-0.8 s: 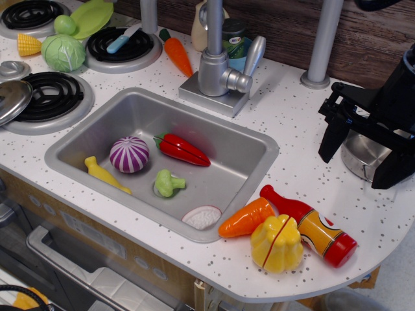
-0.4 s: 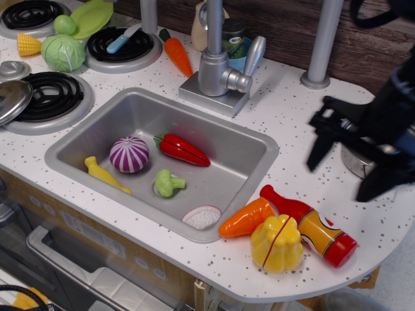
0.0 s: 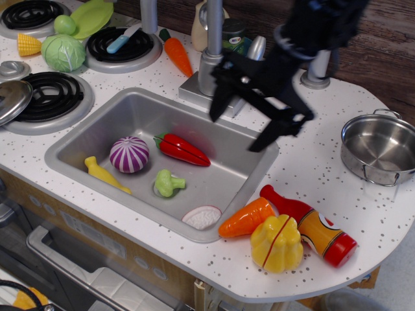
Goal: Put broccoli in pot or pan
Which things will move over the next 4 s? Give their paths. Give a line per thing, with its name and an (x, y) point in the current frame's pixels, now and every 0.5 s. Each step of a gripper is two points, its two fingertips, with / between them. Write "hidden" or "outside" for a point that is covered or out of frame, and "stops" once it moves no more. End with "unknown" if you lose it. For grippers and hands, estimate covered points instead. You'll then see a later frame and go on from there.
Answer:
green toy broccoli: (169, 183) (169, 183) (169, 183) (169, 183) (168, 182) (171, 175) (226, 121) (329, 96) (363, 118)
black robot gripper: (213, 120)/(253, 150) (145, 137)/(179, 163) (146, 156)/(178, 180) (147, 176)/(177, 197) (150, 180)/(176, 198) (154, 175)/(180, 192) (204, 119)/(237, 139) (303, 95)/(342, 115) (338, 119)/(376, 136)

